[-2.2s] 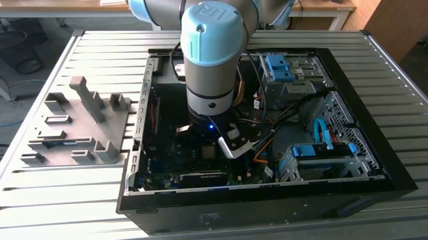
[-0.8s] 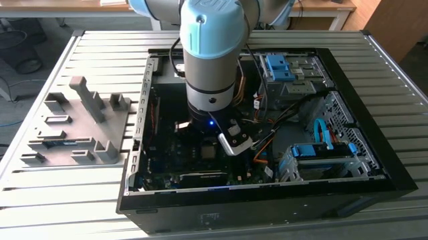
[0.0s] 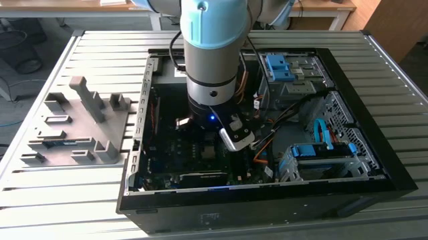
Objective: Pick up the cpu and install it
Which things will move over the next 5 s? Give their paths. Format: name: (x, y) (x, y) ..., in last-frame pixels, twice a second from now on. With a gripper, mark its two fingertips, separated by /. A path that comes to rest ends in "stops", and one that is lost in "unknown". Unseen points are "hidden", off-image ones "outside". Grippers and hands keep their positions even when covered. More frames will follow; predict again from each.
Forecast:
gripper: (218, 148)/(204, 149) (218, 148)/(212, 148) (220, 148)/(220, 148) (221, 147)/(221, 147) (222, 144)/(222, 144) (222, 139)/(222, 139) (223, 135)/(223, 135) (223, 135)/(223, 135) (223, 135)/(223, 135) (223, 135)/(223, 135) (222, 130)/(222, 130)

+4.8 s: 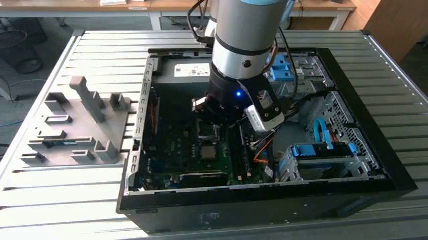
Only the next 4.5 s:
gripper: (223, 133)/(223, 133) (222, 126)/(222, 126) (221, 120)/(221, 120) (220, 118)/(220, 118) (218, 119)/(218, 119) (217, 120)/(217, 120) (216, 120)/(216, 120) stops

